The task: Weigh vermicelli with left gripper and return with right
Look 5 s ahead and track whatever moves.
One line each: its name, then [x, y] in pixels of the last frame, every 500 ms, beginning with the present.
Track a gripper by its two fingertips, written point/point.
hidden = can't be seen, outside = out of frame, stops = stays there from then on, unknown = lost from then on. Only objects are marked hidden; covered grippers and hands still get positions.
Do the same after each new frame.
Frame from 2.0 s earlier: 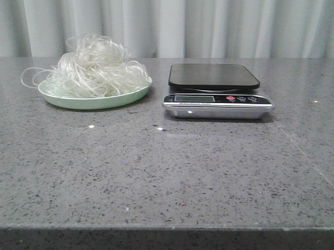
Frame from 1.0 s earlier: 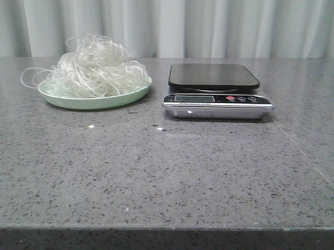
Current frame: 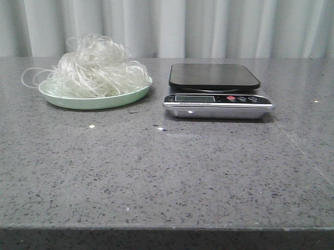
white vermicelli bundle: [97, 70] [97, 70] [97, 70] [97, 71] [98, 71] [99, 64] [119, 6] [205, 22] [207, 35] [209, 49] [210, 53]
left gripper: outside outside outside [69, 56]/[116, 56] [72, 60]/[111, 65] [79, 52]/[101, 55] outside outside outside [185, 40]/[210, 38] [178, 29]/[214, 25]

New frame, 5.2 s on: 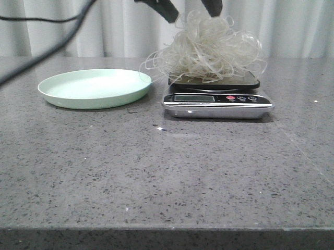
white vermicelli bundle: [210, 52] [210, 52] [210, 52] [210, 52] [210, 52] [210, 52] [210, 52] [210, 53] [210, 56] [216, 34] hidden
right gripper: outside outside outside outside outside outside outside [197, 29]/[233, 26] [196, 47]/[224, 44] [206, 19]/[222, 18] outside

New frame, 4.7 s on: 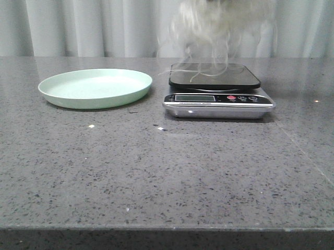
white vermicelli bundle: [219, 19] hidden [105, 55] [105, 61] [111, 68] stops
right gripper: [208, 2]/[223, 1] outside [92, 30]/[110, 27] [91, 36]/[109, 33] [90, 14]/[120, 14] outside outside outside outside outside outside

